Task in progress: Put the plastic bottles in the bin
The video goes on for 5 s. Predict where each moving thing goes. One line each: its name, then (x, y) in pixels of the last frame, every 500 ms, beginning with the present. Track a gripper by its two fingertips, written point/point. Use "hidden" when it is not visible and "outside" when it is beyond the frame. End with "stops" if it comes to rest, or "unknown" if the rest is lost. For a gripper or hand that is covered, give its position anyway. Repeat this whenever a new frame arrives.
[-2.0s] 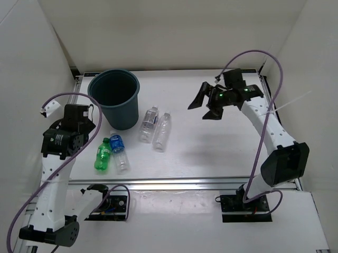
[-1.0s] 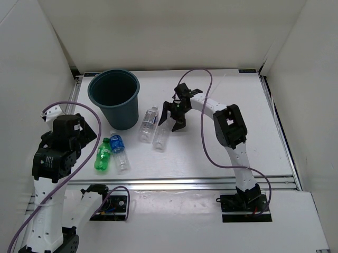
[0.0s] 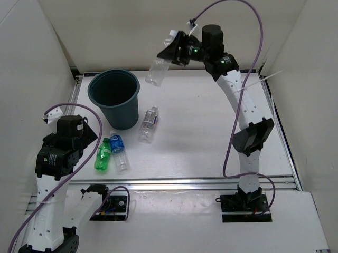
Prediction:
clear plain bottle: (161, 60) (128, 62) (118, 100) hidden hidden hidden hidden hidden hidden hidden hidden
clear bottle with pale label: (149, 124) (149, 124) (149, 124) (149, 124) (149, 124) (149, 124) (146, 125) (158, 123) (167, 89) (148, 71) (116, 84)
robot's left gripper: (69, 147)/(88, 134) (68, 137)/(89, 126) (75, 140)/(95, 129) (83, 142)/(101, 132) (83, 144)/(101, 133) (83, 149)/(100, 137) (83, 151)/(101, 138) (85, 148)/(102, 136) (86, 144)/(104, 132) (86, 140)/(104, 129) (84, 139)/(102, 128)
robot's right gripper: (157, 56)/(164, 60) (125, 57)/(132, 59) (123, 63)/(136, 63) (171, 59)/(182, 67) (158, 108)/(170, 117) (150, 109)/(160, 118) (149, 113)/(154, 119) (162, 114)/(167, 120) (175, 84)/(181, 89) (159, 46)/(163, 50) (122, 67)/(131, 70)

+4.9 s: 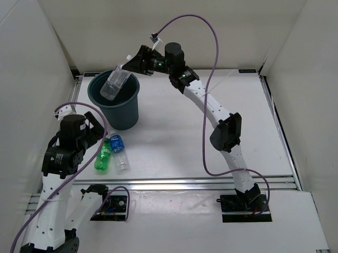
clear bottle with pale label: (116, 81) (112, 108) stops
green bottle: (103, 155) (103, 155) (103, 155) (103, 155) (103, 157) (98, 151) (78, 66) (117, 81) (124, 99) stops
robot's left gripper: (84, 139)/(102, 128) (94, 149)/(111, 139) (92, 151)/(109, 142) (93, 155)/(109, 145) (96, 167)/(111, 156) (95, 158)/(103, 151) (81, 74)/(88, 64) (101, 83)/(117, 71) (88, 119)/(103, 105) (114, 149)/(125, 135) (118, 160)/(129, 147)
robot's right gripper: (123, 67)/(132, 69) (130, 60)/(141, 60) (152, 52)/(163, 52) (153, 60)/(164, 61) (162, 62)/(172, 64) (166, 59)/(176, 62) (167, 63)/(177, 66) (175, 67)/(184, 70) (157, 90)/(167, 89) (162, 96)/(173, 95) (166, 94)/(177, 93)

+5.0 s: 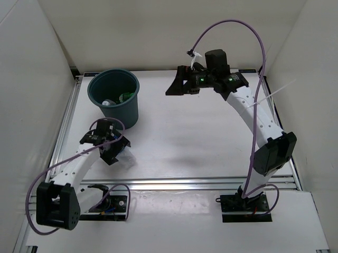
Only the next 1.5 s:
clear bottle with pale label: (112, 108) (112, 108) (112, 100) (110, 99)
bottle with blue label: (121, 151) (119, 146) (93, 69) (125, 84)
robot's left gripper: (117, 160)/(129, 147) (121, 155)/(127, 148) (92, 79)/(99, 71) (100, 91)/(115, 80)
robot's right gripper: (166, 93)/(177, 93) (167, 96)/(179, 96) (168, 96)/(180, 95) (173, 96)/(185, 96)

